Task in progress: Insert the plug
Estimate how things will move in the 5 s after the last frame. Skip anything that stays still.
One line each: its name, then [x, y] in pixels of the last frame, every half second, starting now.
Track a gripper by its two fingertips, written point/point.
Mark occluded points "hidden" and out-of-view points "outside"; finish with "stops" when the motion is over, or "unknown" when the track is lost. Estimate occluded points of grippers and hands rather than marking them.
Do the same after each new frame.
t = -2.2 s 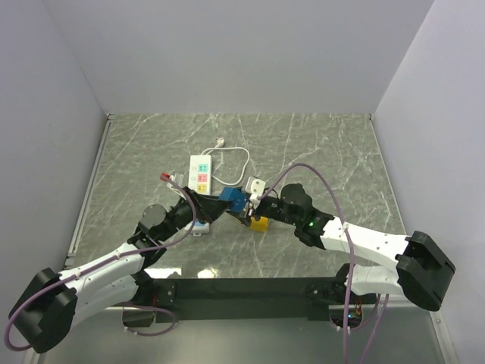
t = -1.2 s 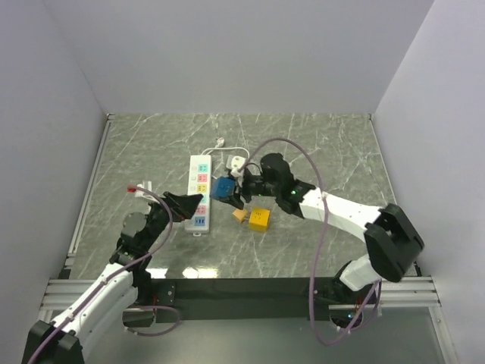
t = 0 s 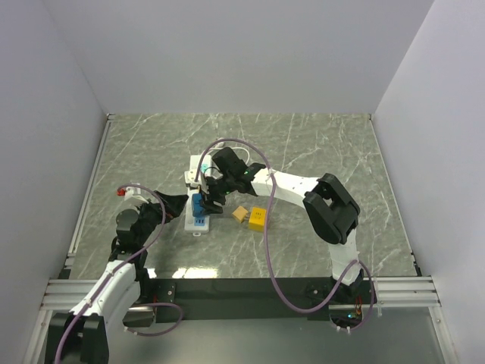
white power strip: [199, 194] [199, 194] [198, 194] [197, 193] [196, 192] [197, 191] [199, 189] [202, 188] [205, 187] [208, 187] [210, 189]
robot's left gripper: [172, 202]/[186, 196] [174, 202]/[188, 196] [174, 199]/[187, 195] [174, 199]/[187, 195] [174, 202]/[188, 197] [177, 206]/[188, 200] [182, 197]/[186, 196] [188, 193]/[192, 192] [193, 193]/[196, 192] [194, 191]/[200, 189] [179, 191]/[198, 188]
robot's right gripper: [202, 214]/[199, 197] [202, 214]/[199, 197] [199, 214]/[197, 198] [196, 211]/[198, 195] [195, 212]/[197, 195] [194, 211]/[196, 194] [190, 208]/[193, 192] [195, 205]/[199, 190] [200, 207]/[205, 192] stops

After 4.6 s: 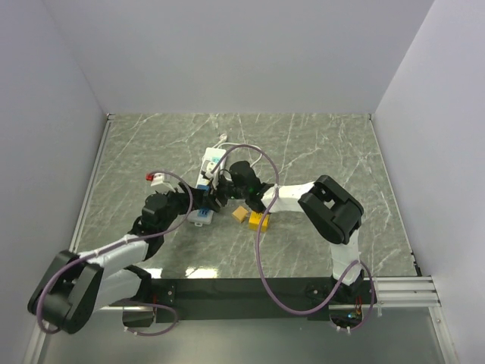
blue cube adapter: [204, 197] [206, 200] [209, 203] [212, 204] [213, 203] [213, 202] [212, 202] hidden [211, 206] stops
yellow cube adapter: [259, 219] [259, 219] [259, 219] [259, 219] [259, 219] [259, 219] [259, 219] [261, 220] [262, 218] [264, 199] [253, 196]
white power strip: [208, 187] [211, 190] [214, 193] [215, 193] [216, 193] [216, 193] [215, 193] [215, 194] [215, 197] stops
robot's left gripper: [189, 193]/[205, 190] [178, 191]/[197, 188] [174, 192]/[194, 189] [178, 194]/[199, 192] [195, 191]/[218, 192] [199, 192]/[224, 194] [201, 197]/[219, 199] [203, 200]/[221, 201] [202, 203]/[222, 205] [204, 193]/[227, 194] [211, 184]/[230, 191]
robot's right gripper: [201, 205]/[206, 190] [200, 205]/[206, 191] [204, 211]/[213, 192] [208, 205]/[219, 186] [230, 188]/[248, 172] [248, 190]/[269, 183] [252, 212]/[273, 208] [249, 220]/[270, 217] [248, 218]/[266, 215] [255, 206]/[273, 201] [244, 204]/[259, 191]

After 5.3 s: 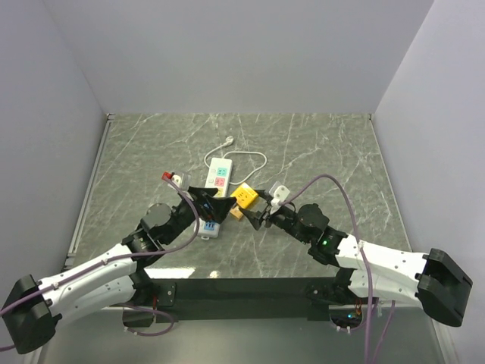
yellow cube adapter: [245, 196] [241, 198] [237, 193] [246, 184] [248, 193] [243, 201] [246, 202] [247, 202] [241, 197] [244, 207] [245, 210]
robot's left gripper: [217, 189]/[235, 197] [217, 193]/[230, 200] [215, 193]/[229, 201] [216, 194]/[235, 210] [230, 190]/[250, 212] [239, 191]/[257, 213] [249, 193]/[260, 208] [246, 194]/[258, 209] [238, 187]/[249, 201] [243, 192]/[246, 209] [246, 196]/[247, 214]
robot's right gripper: [239, 207]/[252, 191] [236, 209]/[248, 192] [232, 203]/[245, 188] [246, 179]/[261, 171] [244, 194]/[256, 187] [240, 201]/[250, 193] [241, 201]/[251, 194] [258, 171]/[272, 163] [265, 188]/[276, 172] [266, 213]/[269, 184] [253, 225]/[251, 195]

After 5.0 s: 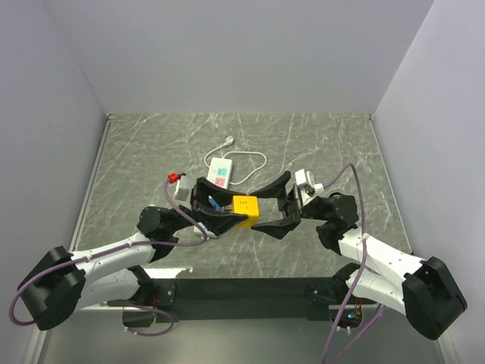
yellow cube adapter: [246, 210] [248, 213] [245, 213] [242, 211] [240, 203] [242, 184] [245, 166] [250, 169] [252, 171] [252, 173] [254, 177]
robot's left gripper: [246, 196]/[247, 214] [249, 200]/[250, 219] [245, 202]/[247, 222] [242, 199]/[245, 218] [226, 189]/[235, 207] [209, 178]/[222, 189] [209, 194]/[223, 200] [212, 195]/[229, 199] [204, 199]/[224, 201] [201, 202]/[221, 204] [207, 203]/[224, 207]
robot's right gripper: [251, 225]/[249, 195] [244, 225]/[241, 201] [242, 226]/[240, 201] [240, 224]/[237, 204] [239, 209]/[239, 193] [236, 190]/[241, 178] [242, 170]/[252, 160] [246, 173]/[256, 163] [247, 175]/[257, 166] [247, 177]/[256, 167] [249, 183]/[260, 173]

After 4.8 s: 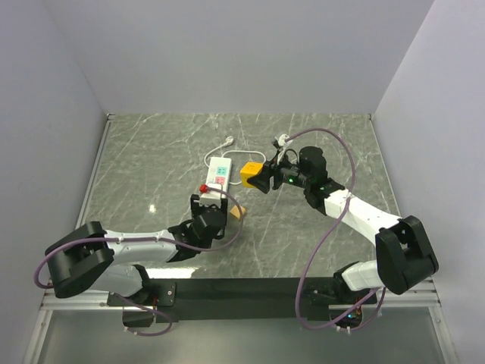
blue cube adapter: hidden [225, 220] [234, 227] [236, 230] stops
yellow cube adapter: [252, 174] [257, 185] [257, 202] [259, 212] [260, 216] [260, 216] [261, 216] [261, 216] [261, 216] [261, 218] [259, 220]
white power strip: [217, 198] [235, 210] [249, 220] [254, 224] stops
small orange plug: [238, 212] [250, 218] [262, 228] [267, 234] stops
robot's left gripper: [205, 202]/[222, 204] [222, 213]/[235, 223] [232, 218]/[243, 231] [232, 221]/[242, 236] stops
robot's right gripper: [248, 179]/[258, 169] [255, 187]/[267, 178] [255, 207]/[269, 197] [254, 220]/[267, 209] [252, 222]/[264, 210] [254, 223]/[267, 212] [255, 222]/[269, 211] [254, 223]/[268, 212] [254, 224]/[267, 213] [253, 224]/[267, 215] [250, 225]/[264, 215]

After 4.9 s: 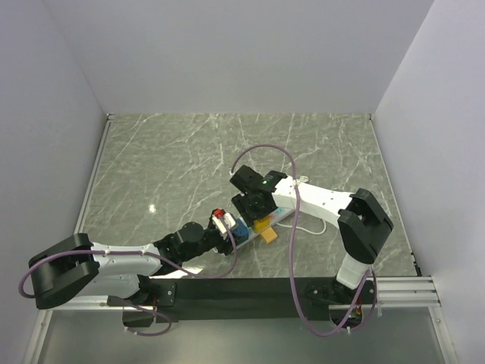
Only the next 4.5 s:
blue cube adapter: [238, 231] [238, 231] [238, 230] [240, 229] [240, 225] [222, 210] [215, 209] [211, 212] stops
yellow cube adapter: [259, 220] [259, 220] [259, 219] [260, 217] [257, 210] [234, 192] [225, 189] [221, 190] stops
white power strip: [255, 224] [255, 226] [256, 225] [257, 225] [253, 219] [231, 200] [222, 197] [217, 198] stops
robot's left gripper: [235, 221]/[245, 236] [235, 221]/[245, 236] [235, 221]/[245, 235] [237, 219]/[247, 233] [235, 215]/[246, 228] [214, 199]/[229, 206] [201, 188]/[226, 197] [239, 208]/[258, 228] [266, 217]/[281, 239] [265, 221]/[279, 242]
robot's right gripper: [250, 225]/[264, 215] [250, 226]/[265, 217] [249, 223]/[264, 215] [249, 220]/[268, 210] [259, 208]/[282, 200] [282, 201]/[307, 197] [285, 202]/[310, 199] stops

